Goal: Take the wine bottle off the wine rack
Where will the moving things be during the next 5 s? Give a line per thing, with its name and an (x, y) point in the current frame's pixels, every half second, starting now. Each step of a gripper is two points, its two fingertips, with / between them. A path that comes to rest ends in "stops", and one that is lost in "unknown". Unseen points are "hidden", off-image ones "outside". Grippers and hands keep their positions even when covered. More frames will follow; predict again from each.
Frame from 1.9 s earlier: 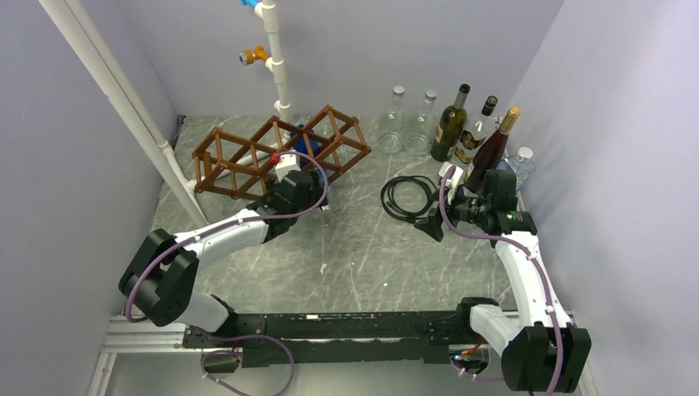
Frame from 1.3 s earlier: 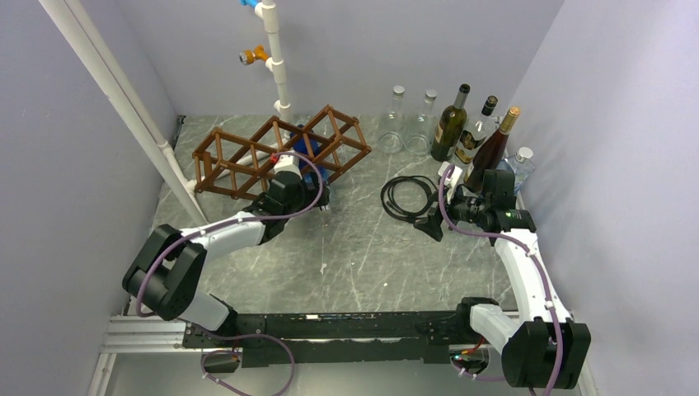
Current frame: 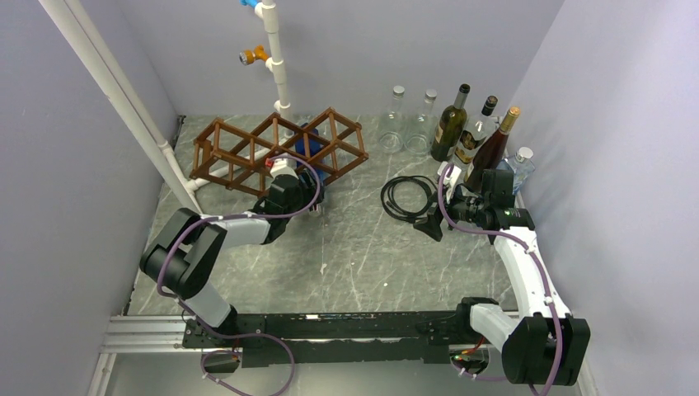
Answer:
blue square glass bottle: (312, 173) (312, 176) (310, 184) (308, 191) (307, 197) (305, 202) (303, 208) (301, 212) (300, 214) (301, 219) (305, 225)
robot's left gripper: (306, 194)/(323, 188) (306, 197)/(324, 192) (302, 206)/(320, 202) (298, 212)/(316, 209) (295, 218)/(313, 216) (292, 224)/(310, 223) (289, 230)/(307, 229) (288, 235)/(305, 234) (287, 239)/(303, 237) (286, 244)/(301, 242) (286, 251)/(301, 248)

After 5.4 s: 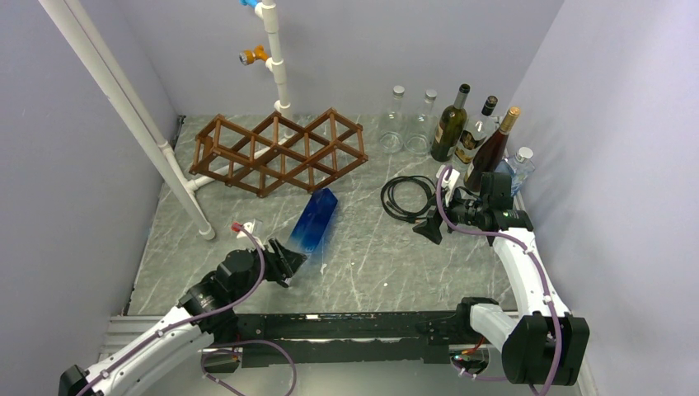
blue square glass bottle: (309, 231) (318, 236) (332, 240) (343, 244) (351, 247) (354, 251) (355, 252) (355, 252) (361, 250) (368, 248) (374, 243)
robot's left gripper: (290, 257)/(305, 255) (295, 259)/(311, 258) (307, 260)/(322, 260) (314, 260)/(330, 261) (323, 260)/(338, 259) (326, 259)/(341, 256) (327, 258)/(342, 254) (326, 257)/(340, 252) (319, 244)/(337, 242) (299, 210)/(318, 223) (307, 212)/(322, 242)
robot's right gripper: (414, 228)/(427, 202) (413, 229)/(426, 203) (400, 252)/(401, 219) (381, 253)/(370, 219) (362, 260)/(348, 226) (354, 270)/(339, 238) (345, 265)/(336, 240) (344, 264)/(335, 241) (351, 268)/(341, 246) (360, 264)/(352, 243) (362, 253)/(357, 232)

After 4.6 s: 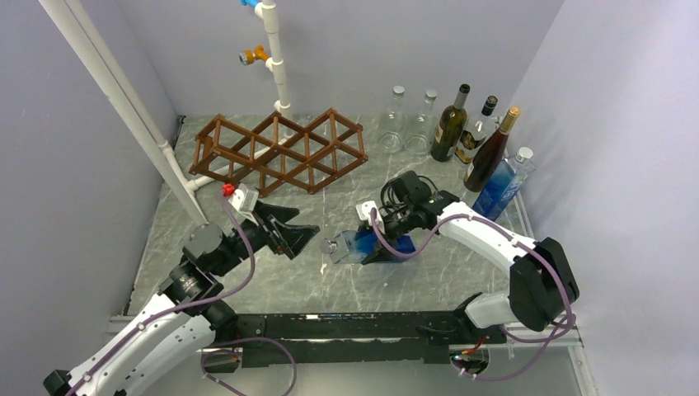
blue square glass bottle: (370, 247) (374, 242) (372, 241) (370, 240) (370, 239) (371, 239) (371, 241) (370, 242) (371, 245) (378, 240) (390, 230)
robot's left gripper: (299, 210)/(318, 226) (310, 213)/(324, 245) (335, 215)/(346, 249) (354, 205)/(364, 238) (368, 213)/(372, 233) (370, 215)/(373, 237) (366, 211)/(372, 242) (345, 207)/(356, 242) (318, 206)/(337, 235) (308, 209)/(330, 235) (305, 211)/(328, 235)
robot's right gripper: (361, 262)/(354, 241) (362, 251)/(356, 230) (362, 245)/(357, 225) (363, 247)/(357, 226) (365, 246)/(359, 225) (380, 245)/(374, 212) (377, 245)/(369, 210) (369, 255)/(357, 222) (369, 250)/(360, 228) (375, 246)/(366, 225) (385, 230)/(380, 208)

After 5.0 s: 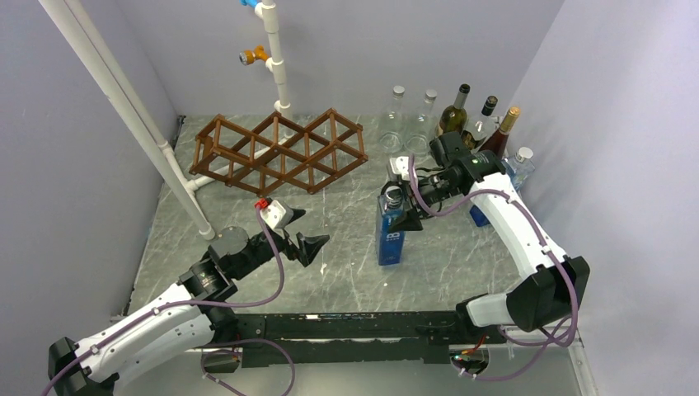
blue square glass bottle: (391, 229) (401, 211) (412, 190) (427, 174) (440, 159) (448, 150) stops
robot's right gripper: (386, 229)/(381, 208) (395, 215)/(394, 194) (405, 183)/(411, 164) (419, 156)/(432, 142) (431, 140)/(448, 129) (440, 128)/(460, 122) (448, 129)/(469, 128) (449, 128)/(469, 129) (449, 127)/(470, 129) (448, 125)/(471, 127) (449, 112)/(477, 114)

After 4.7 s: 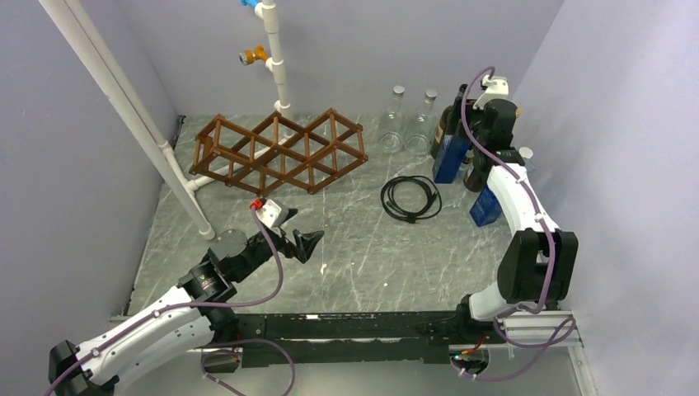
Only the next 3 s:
robot's left gripper: (297, 210)/(323, 231) (297, 210)/(322, 231) (283, 189)/(311, 204) (258, 175)/(288, 184) (253, 184)/(283, 191) (248, 192)/(278, 198) (251, 196)/(280, 205)
robot's right gripper: (449, 116)/(475, 118) (450, 106)/(480, 106) (445, 112)/(480, 99) (445, 149)/(479, 133) (451, 164)/(488, 151) (454, 172)/(491, 161) (456, 180)/(493, 170)

